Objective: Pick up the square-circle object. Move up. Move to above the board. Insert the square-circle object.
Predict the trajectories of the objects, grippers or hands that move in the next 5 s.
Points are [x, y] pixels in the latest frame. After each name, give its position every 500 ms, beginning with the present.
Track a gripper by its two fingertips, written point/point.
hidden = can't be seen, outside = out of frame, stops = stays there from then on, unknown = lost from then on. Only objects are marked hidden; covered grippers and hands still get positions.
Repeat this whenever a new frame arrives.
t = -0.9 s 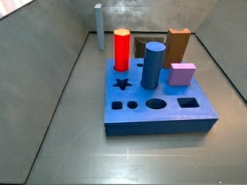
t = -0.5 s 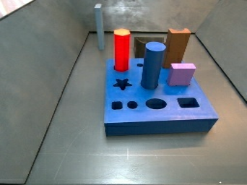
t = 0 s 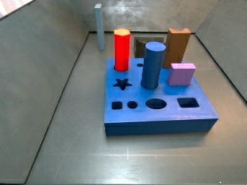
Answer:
gray-blue two-pronged square-circle peg: [100, 27] [100, 27] [100, 27] [100, 27] [98, 27] [97, 26] [96, 14] [94, 6] [94, 2] [103, 1] [113, 0]
gripper: [118, 0]/outside [112, 11]/[89, 12] [112, 17]/[89, 17] [105, 21]/[95, 21] [103, 21]/[93, 21] [103, 20]/[93, 20] [103, 5]/[92, 6] outside outside outside outside

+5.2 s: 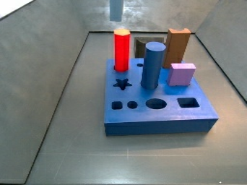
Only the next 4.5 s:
gray-blue two-pronged square-circle peg: [117, 0] [115, 1] [115, 9] [114, 17] [115, 31] [117, 55] [122, 69] [125, 76] [123, 84] [122, 89]
gripper: outside outside outside outside [116, 23]/[112, 17] [117, 54]/[115, 44] [127, 69]/[124, 58] [125, 72]/[124, 60] [124, 79]/[124, 67] [119, 91]/[120, 78]

